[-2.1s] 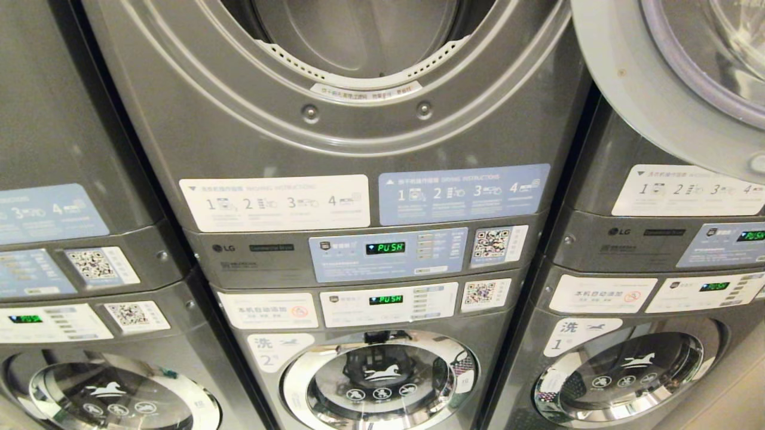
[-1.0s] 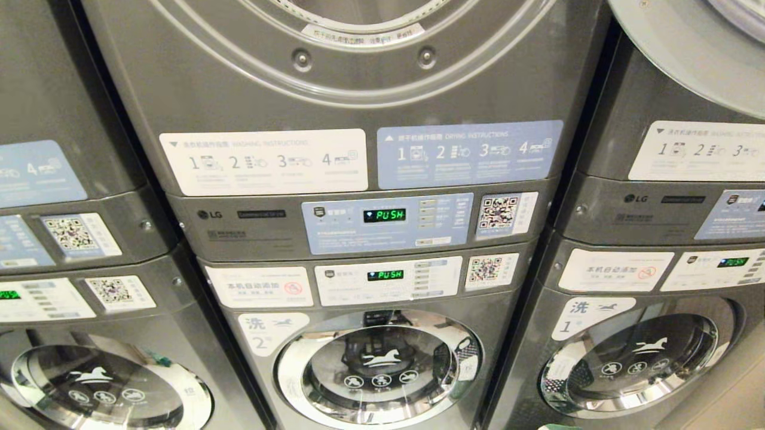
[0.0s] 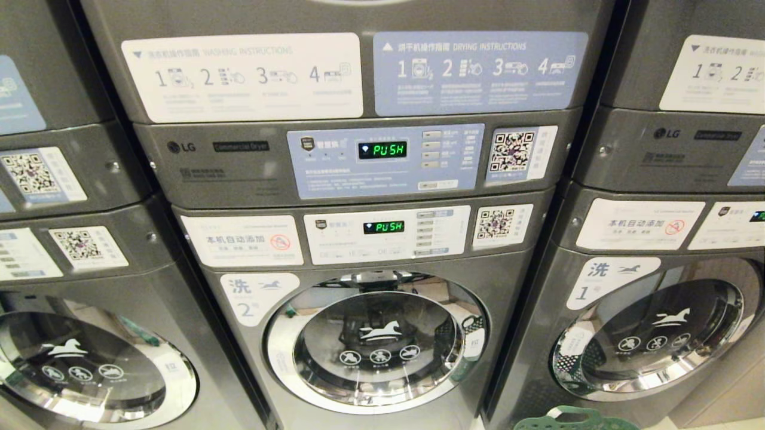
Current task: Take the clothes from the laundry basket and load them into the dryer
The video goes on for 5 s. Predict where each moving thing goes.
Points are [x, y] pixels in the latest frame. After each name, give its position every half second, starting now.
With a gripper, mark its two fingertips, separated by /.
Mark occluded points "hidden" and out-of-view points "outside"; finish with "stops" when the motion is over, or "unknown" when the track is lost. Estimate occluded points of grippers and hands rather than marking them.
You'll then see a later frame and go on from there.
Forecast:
faded grey-green jeans: hidden hidden hidden hidden [586, 422] [592, 415] [599, 407] [604, 402] [608, 398] stops

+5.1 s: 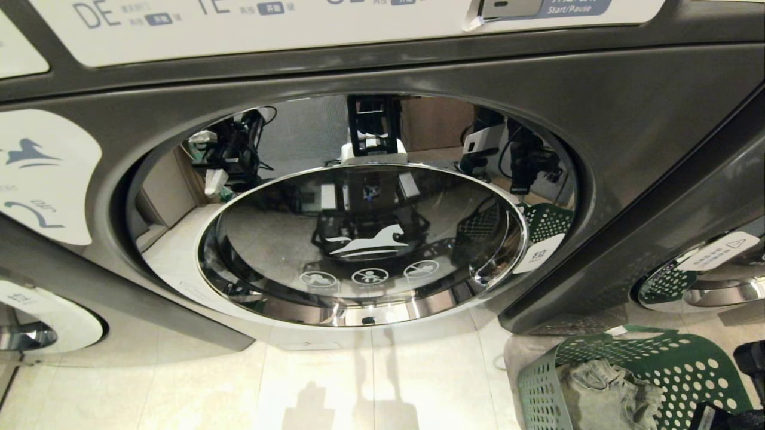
robot's right gripper: outside outside outside [657, 420]/outside [617, 413]/outside [603, 417]/outside [594, 417]/outside [590, 424]/outside [578, 406]/outside stops

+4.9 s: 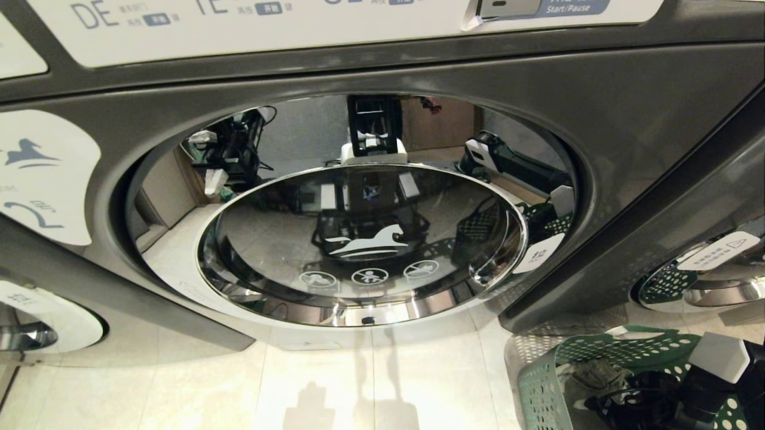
faded grey-green jeans: [608, 398] [608, 398] [608, 398] [612, 397] [625, 395] [650, 389] [668, 382] [661, 363] [644, 340] [651, 338] [660, 342]
robot's right gripper: [577, 405]/outside [584, 414]/outside [592, 427]/[594, 428] [613, 421]/[615, 422] [666, 407]/[668, 409] [706, 382]/[709, 384] outside outside [755, 259]/[759, 258] [762, 281]/outside [764, 275]/outside

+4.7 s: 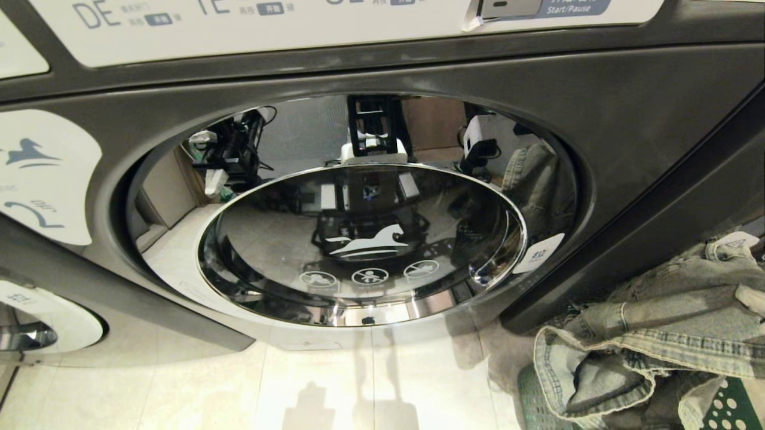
faded grey-green jeans: [660, 342] [660, 343] [658, 340] [655, 351] [647, 352] [634, 356] [632, 359] [629, 357] [628, 352] [625, 344] [621, 335]
robot's right gripper: [757, 280]/[761, 279] [763, 276]/outside outside [762, 282]/outside [739, 267]/[742, 265] [706, 275]/[709, 274] [693, 279]/[696, 278] [688, 278]/[691, 276] [687, 258]/[690, 256] [681, 247]/[684, 245] [667, 232]/[670, 230]

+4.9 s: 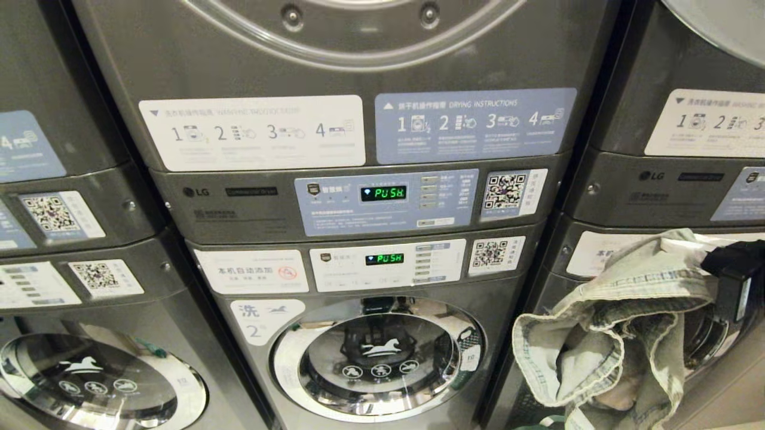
robot's right gripper: [669, 233]/[672, 231] [659, 239]/[662, 237] [668, 241]/[671, 239] [669, 246]/[672, 245] [672, 247]/[675, 245] [671, 245]/[675, 243] [673, 242]/[676, 240] [675, 238]/[678, 236] [677, 232]/[680, 230] [681, 219]/[685, 218] [682, 221]/[686, 219]

